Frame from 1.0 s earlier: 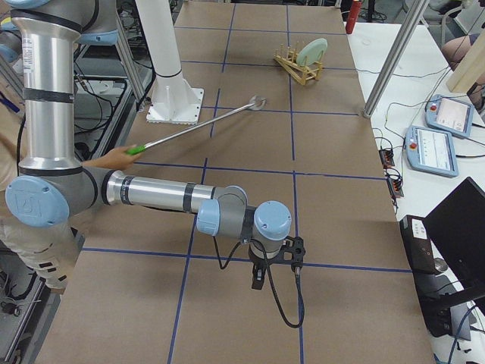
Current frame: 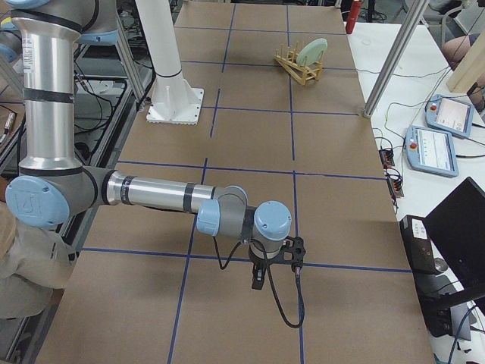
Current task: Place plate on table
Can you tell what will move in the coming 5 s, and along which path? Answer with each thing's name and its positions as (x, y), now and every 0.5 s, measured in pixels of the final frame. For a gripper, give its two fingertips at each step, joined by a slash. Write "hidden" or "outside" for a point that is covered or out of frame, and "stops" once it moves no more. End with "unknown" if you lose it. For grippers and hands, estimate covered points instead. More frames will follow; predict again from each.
pale green plate: (311, 52) (311, 52) (311, 52) (311, 52) (311, 52) (311, 52) (307, 48) (297, 40) (278, 48) (252, 68) (243, 78)
right gripper: outside outside (312, 11)/(325, 5) (315, 22)/(328, 16) (320, 37)/(330, 31) (321, 40)/(326, 37) (317, 39)/(319, 36) (308, 31)/(311, 29) (290, 44)/(292, 41) (263, 74)/(265, 71) (261, 77)/(263, 73)

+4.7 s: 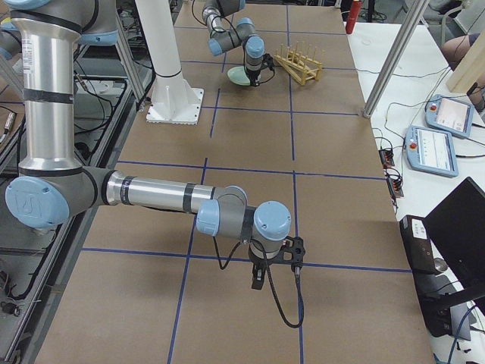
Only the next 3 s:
right gripper: (253, 85)/(255, 82) (266, 72)/(268, 68) (280, 58)/(281, 54) outside outside outside outside

